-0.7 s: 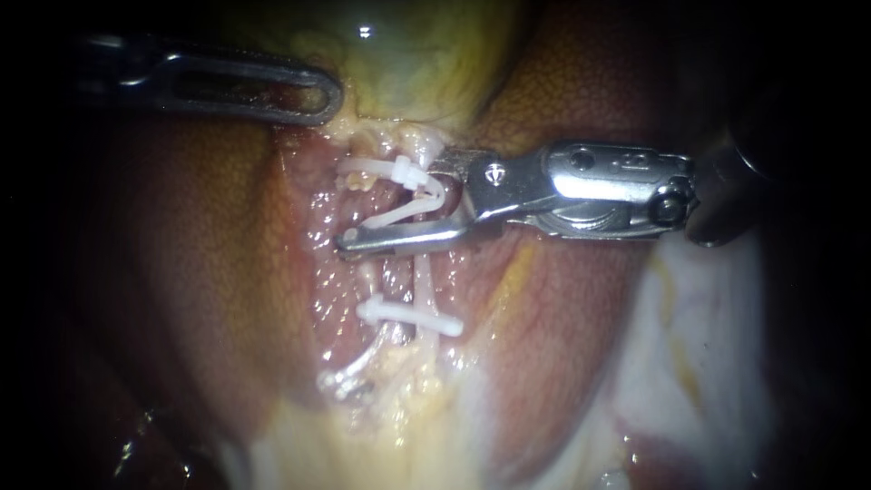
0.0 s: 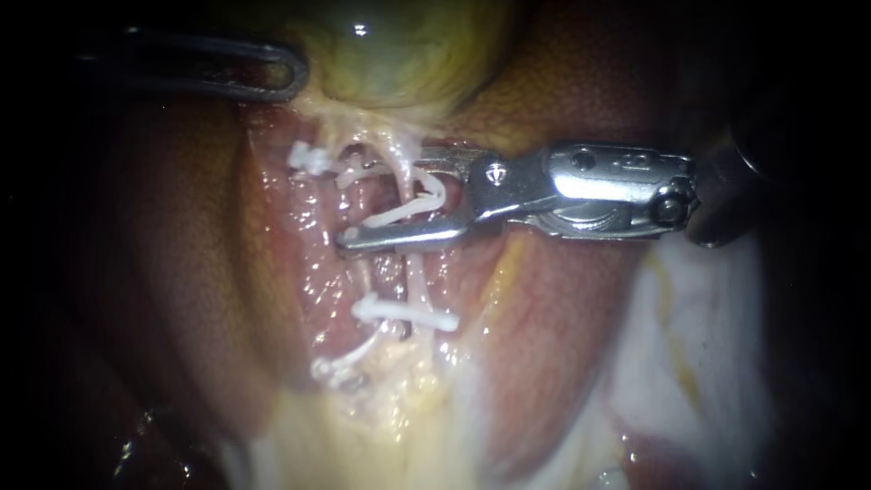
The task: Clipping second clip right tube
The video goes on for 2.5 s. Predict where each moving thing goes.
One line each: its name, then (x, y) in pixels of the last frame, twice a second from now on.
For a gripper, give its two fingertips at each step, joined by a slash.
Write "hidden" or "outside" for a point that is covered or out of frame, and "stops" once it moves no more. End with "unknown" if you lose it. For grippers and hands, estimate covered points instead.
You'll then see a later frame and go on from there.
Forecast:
white V-shaped surgical clip: (397, 196) (397, 196) (397, 226) (391, 261) (385, 294) (380, 299)
closed white surgical clip: (321, 159) (301, 170) (300, 175) stops
right gripper: (336, 242)/(347, 162) (333, 241)/(347, 162) (338, 274)/(343, 188) (334, 308)/(333, 233) (330, 334)/(321, 278) (321, 327)/(317, 302)

